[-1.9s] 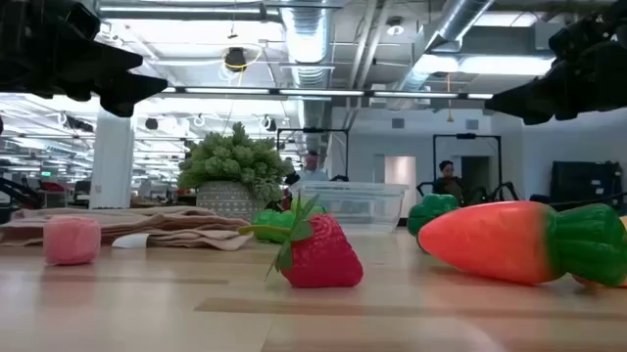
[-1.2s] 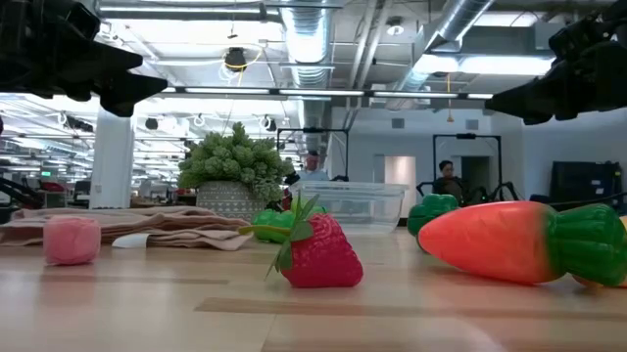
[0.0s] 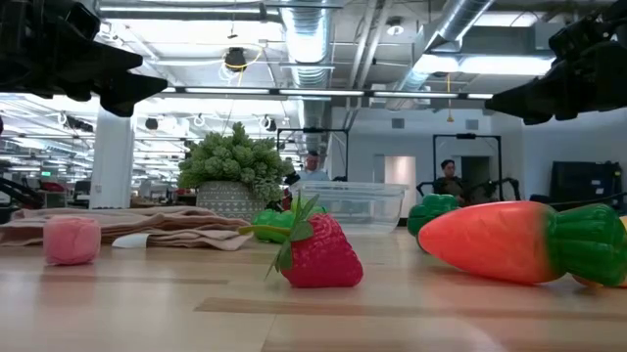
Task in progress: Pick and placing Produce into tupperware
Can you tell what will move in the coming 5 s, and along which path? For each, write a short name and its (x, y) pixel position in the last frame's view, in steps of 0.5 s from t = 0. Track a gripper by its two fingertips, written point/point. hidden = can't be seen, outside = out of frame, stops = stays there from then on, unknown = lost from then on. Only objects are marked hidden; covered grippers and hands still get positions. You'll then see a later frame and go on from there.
robot's left gripper: (166, 88)/(142, 67) (166, 88)/(142, 67) (166, 88)/(142, 67) (166, 88)/(142, 67) (168, 70)/(146, 30) (167, 46)/outside (166, 45)/outside (171, 73)/(163, 30) (171, 89)/(169, 48) (157, 11)/outside (146, 48)/(161, 38)
robot's right gripper: (491, 102)/(485, 105) (491, 102)/(485, 105) (491, 102)/(485, 105) (491, 102)/(485, 105) (491, 101)/(485, 105) (492, 38)/(487, 59) (484, 68)/(482, 87) (484, 68)/(482, 88) (488, 66)/(485, 86) (505, 5)/(494, 26) (491, 2)/(481, 22)

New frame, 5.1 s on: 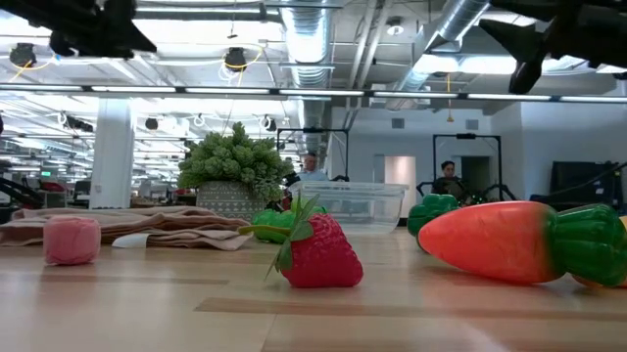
robot's left gripper: (136, 56)/(157, 52) (152, 38)/(170, 27) (187, 52)/(201, 44) (194, 85)/(204, 86) (200, 145)/(206, 138) (206, 161)/(205, 154) (213, 169)/(211, 166) (209, 184)/(208, 181) (212, 198)/(212, 196) (220, 213)/(221, 212) (236, 205)/(234, 207)
robot's right gripper: (486, 4)/(478, 23) (477, 7)/(471, 26) (476, 5)/(471, 24) outside/(471, 20) outside/(471, 23) (482, 2)/(472, 26) (481, 7)/(471, 31) (475, 14)/(467, 36) (469, 18)/(462, 39) (469, 16)/(462, 38) (465, 21)/(460, 42)

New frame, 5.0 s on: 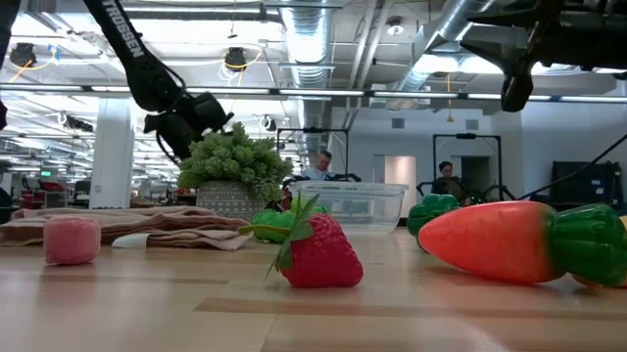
green toy fruit: hidden hidden hidden hidden (280, 146) (321, 110) (340, 125) (355, 156) (352, 171) (351, 177) (330, 199)
robot's left gripper: (236, 205)/(234, 207) (238, 220)/(236, 220) (236, 221)/(236, 221) (244, 211)/(245, 210) (274, 165)/(276, 159) (325, 120)/(323, 114) (336, 137)/(344, 130) (348, 169)/(361, 161) (344, 186)/(357, 181) stops

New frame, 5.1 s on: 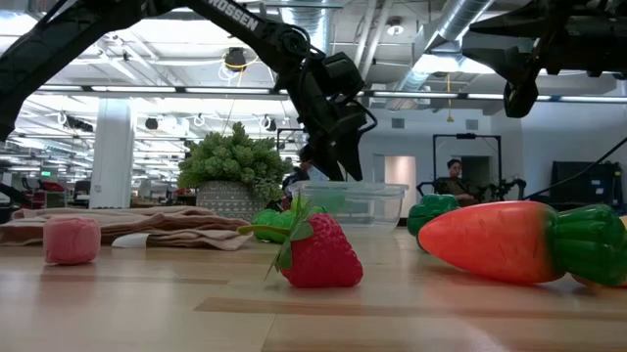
green toy fruit: (326, 202) (332, 212) (338, 212) stops
robot's left gripper: (343, 185)/(359, 180) (352, 122)/(360, 110) (299, 89)/(300, 70) (287, 52)/(285, 24) (269, 20)/outside outside outside outside (162, 37)/(164, 9) (139, 66)/(143, 37) (138, 78)/(142, 50)
robot's right gripper: (468, 30)/(462, 51) (469, 31)/(463, 52) (468, 33)/(462, 53) (464, 38)/(459, 58) (464, 39)/(459, 59) (464, 42)/(459, 61) (463, 54)/(459, 73) (463, 55)/(459, 73) (467, 63)/(462, 82) (473, 88)/(466, 102) (469, 144)/(461, 149)

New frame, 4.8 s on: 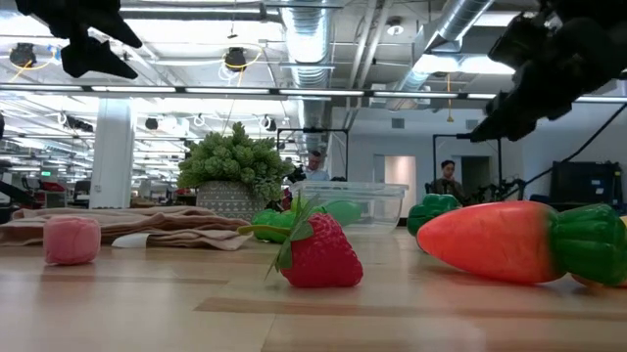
small yellow toy produce: hidden hidden hidden hidden hidden hidden hidden (411, 144) (384, 143) (366, 156) (355, 161)
robot's right gripper: (477, 134)/(469, 141) (467, 179)/(459, 182) (471, 214)/(462, 212) (465, 238)/(457, 234) (463, 246)/(457, 243) (461, 245)/(458, 244) (441, 211)/(440, 211) (399, 135)/(400, 138) (376, 141)/(378, 144) (348, 156)/(351, 158) (344, 159)/(347, 161)

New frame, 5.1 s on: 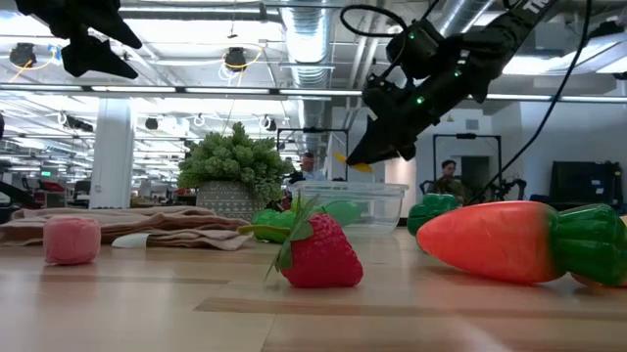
small yellow toy produce: (353, 162) (358, 169) (359, 170) (359, 170) (356, 195) (353, 220) (353, 225) stops
robot's left gripper: (138, 79)/(142, 51) (139, 78)/(142, 52) (139, 78)/(142, 52) (139, 79)/(142, 53) (139, 79)/(142, 53) (139, 79)/(142, 53) (139, 79)/(143, 54) (138, 81)/(146, 56) (133, 74)/(127, 32) (147, 107)/(142, 77) (191, 63)/(177, 19)
robot's right gripper: (348, 164)/(350, 166) (352, 170)/(354, 172) (352, 170)/(353, 172) (352, 170)/(353, 172) (353, 171)/(354, 173) (351, 169)/(356, 174) (389, 147)/(391, 161) (476, 100)/(469, 121) (514, 90)/(506, 111) (625, 101)/(614, 124) outside

